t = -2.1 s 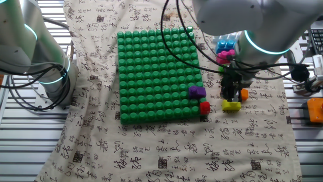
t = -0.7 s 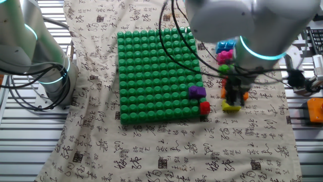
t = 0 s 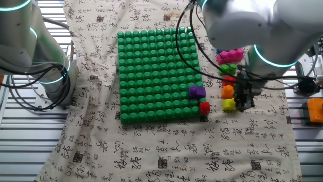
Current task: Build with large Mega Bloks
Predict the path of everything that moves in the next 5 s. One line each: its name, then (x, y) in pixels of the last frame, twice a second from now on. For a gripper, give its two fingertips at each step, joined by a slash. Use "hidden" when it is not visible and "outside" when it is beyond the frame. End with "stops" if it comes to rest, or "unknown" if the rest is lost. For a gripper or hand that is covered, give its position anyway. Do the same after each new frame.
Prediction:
yellow block: (232, 105) (232, 105) (232, 105) (232, 105) (232, 105) (232, 105) (227, 94) (220, 81) (218, 76) stops
gripper: (235, 97)/(236, 107) (236, 97)/(237, 107) (236, 98)/(237, 108) (235, 99)/(237, 109) (234, 99)/(235, 109) (233, 100)/(234, 107) (230, 88)/(231, 95) (223, 76)/(223, 83) (221, 72)/(222, 79) stops

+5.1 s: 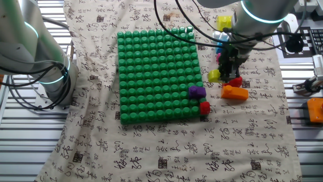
yellow block: (218, 76) (206, 70) (200, 71) (196, 74) (194, 75) (194, 76) stops
gripper: (221, 72)/(221, 79) (208, 65)/(209, 72) (201, 67)/(202, 74) (198, 70)/(199, 76) (195, 71)/(196, 77) (195, 71)/(196, 78) (195, 73)/(196, 79) stops

